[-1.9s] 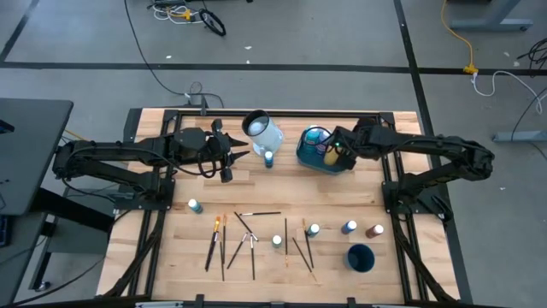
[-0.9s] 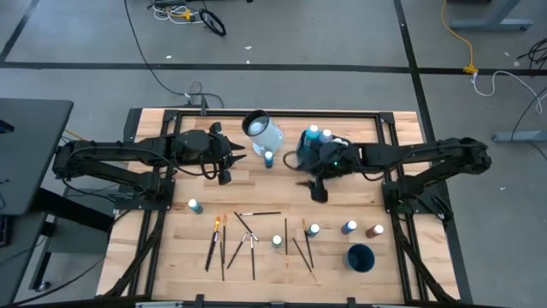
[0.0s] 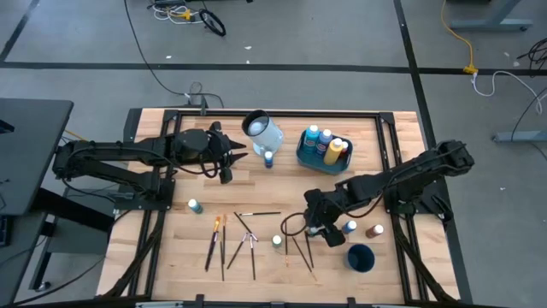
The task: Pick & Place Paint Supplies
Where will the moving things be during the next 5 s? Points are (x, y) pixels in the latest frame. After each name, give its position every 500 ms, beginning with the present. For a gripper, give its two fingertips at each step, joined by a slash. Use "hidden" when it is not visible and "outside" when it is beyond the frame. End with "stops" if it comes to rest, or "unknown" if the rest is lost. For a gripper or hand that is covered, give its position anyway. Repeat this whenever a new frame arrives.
small teal paint bottle: (313, 230) (312, 231) (308, 230) hidden (338, 174) hidden hidden (339, 164) (339, 164) (339, 164) hidden
robot's left gripper: (246, 147)/(248, 154) (247, 146)/(248, 153) (246, 145)/(248, 152) (246, 145)/(248, 152) (246, 145)/(248, 152) (246, 145)/(248, 152) (246, 145)/(248, 152) (246, 145)/(248, 152) (246, 145)/(248, 152) (252, 150)/(253, 157) (265, 152)/(267, 159)
robot's right gripper: (314, 235)/(308, 222) (315, 233)/(310, 222) (308, 231)/(305, 225) (325, 186)/(325, 178) (341, 163)/(343, 157) (342, 159)/(345, 154) (346, 155)/(351, 146) (345, 145)/(350, 134) (343, 160)/(346, 150) (345, 151)/(349, 140) (338, 157)/(344, 147)

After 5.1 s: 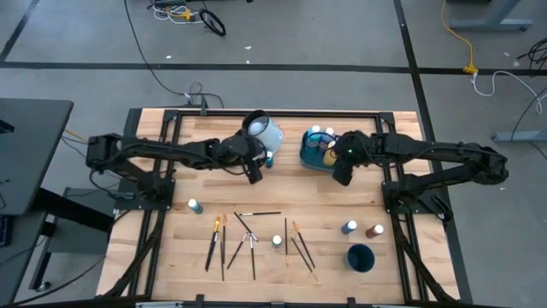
small blue paint bottle: (268, 159) (268, 159) (269, 159) (269, 159) (269, 157) (288, 158) (300, 151) (305, 152) (306, 152) (307, 153) (308, 156)
robot's left gripper: (266, 150)/(269, 158) (269, 152)/(272, 161) (268, 150)/(272, 158) (266, 152)/(271, 159) (269, 153)/(272, 158) (288, 150)/(291, 156) (301, 145)/(304, 151) (306, 145)/(309, 151) stops
robot's right gripper: (334, 165)/(339, 155) (318, 171)/(321, 160) (309, 166)/(312, 154) (309, 166)/(312, 154) (309, 166)/(312, 154) (309, 166)/(312, 154) (309, 167)/(311, 155) (314, 159)/(318, 148) stops

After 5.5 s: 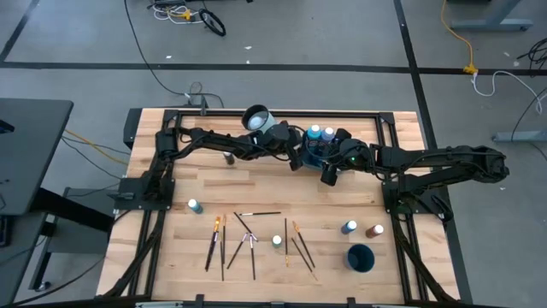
small black paint bottle: (229, 157) (229, 157) (229, 157) hidden hidden hidden hidden (289, 155) (295, 154) (301, 154) (304, 154)
robot's left gripper: (305, 140)/(308, 147) (302, 142)/(304, 149) (257, 136)/(261, 144) (229, 146)/(235, 152) (229, 148)/(234, 154) (238, 150)/(243, 155) (277, 148)/(280, 155) (302, 147)/(303, 154) (310, 145)/(312, 152) (308, 142)/(310, 149) (306, 141)/(308, 150)
robot's right gripper: (314, 159)/(318, 148) (314, 160)/(318, 148) (312, 162)/(315, 150) (311, 162)/(315, 150) (311, 162)/(315, 150) (311, 162)/(315, 150) (315, 168)/(318, 157) (320, 173)/(324, 162) stops

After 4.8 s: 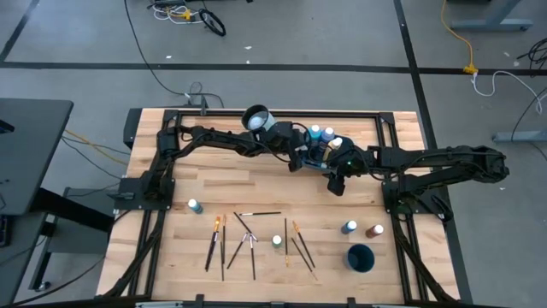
small green paint bottle: (277, 241) (277, 241) (277, 241) (277, 241) (277, 241) (277, 241) (277, 241) (274, 234) (288, 197) (311, 163) (320, 154)
robot's left gripper: (306, 143)/(308, 150) (306, 139)/(309, 150) (290, 137)/(291, 147) (250, 131)/(251, 141) (229, 125)/(231, 134) (231, 134)/(233, 142) (233, 139)/(233, 148) (233, 139)/(233, 148) (233, 140)/(233, 149) (233, 139)/(233, 149) (231, 132)/(233, 141)
robot's right gripper: (323, 175)/(327, 165) (321, 174)/(324, 163) (316, 171)/(319, 160) (304, 177)/(303, 165) (292, 216)/(286, 204) (276, 245)/(269, 233) (276, 245)/(270, 234) (271, 238)/(268, 232) (283, 196)/(283, 189) (313, 157)/(317, 152) (318, 152)/(323, 147)

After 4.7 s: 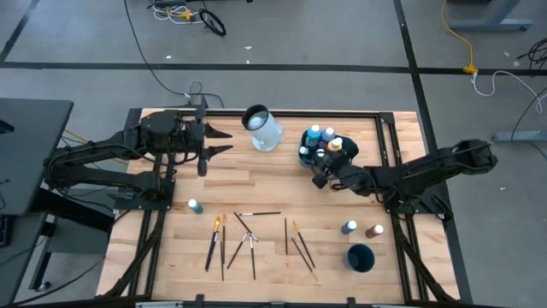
small black paint bottle: (303, 154) (309, 152) (314, 150) (315, 150) (316, 150) (316, 150) (316, 150) (316, 150) (316, 150) (316, 150) hidden
robot's left gripper: (232, 136)/(233, 146) (231, 132)/(233, 141) (231, 132)/(233, 141) (231, 132)/(233, 141) (231, 132)/(233, 141) (234, 133)/(236, 142) (245, 127)/(247, 137) stops
robot's right gripper: (316, 153)/(321, 148) (318, 150)/(323, 146) (316, 144)/(325, 137) (295, 152)/(300, 141) (302, 194)/(301, 182) (343, 224)/(341, 212) (351, 230)/(348, 219) (351, 228)/(349, 218) (354, 225)/(353, 219) (357, 199)/(356, 192) (345, 168)/(344, 161)

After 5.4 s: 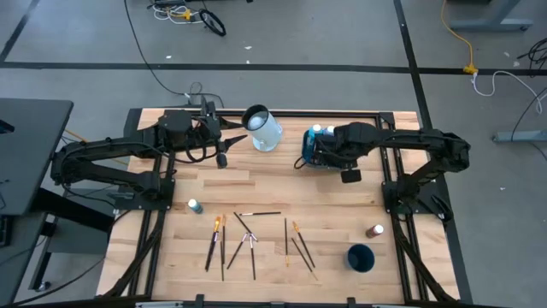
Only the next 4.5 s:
robot's right gripper: (346, 161)/(344, 155) (336, 162)/(335, 156) (344, 158)/(343, 151) (352, 149)/(352, 143) (359, 146)/(360, 139) (353, 148)/(357, 143) (350, 135)/(356, 131) (350, 145)/(358, 138) (341, 128)/(351, 120) (319, 152)/(324, 145)

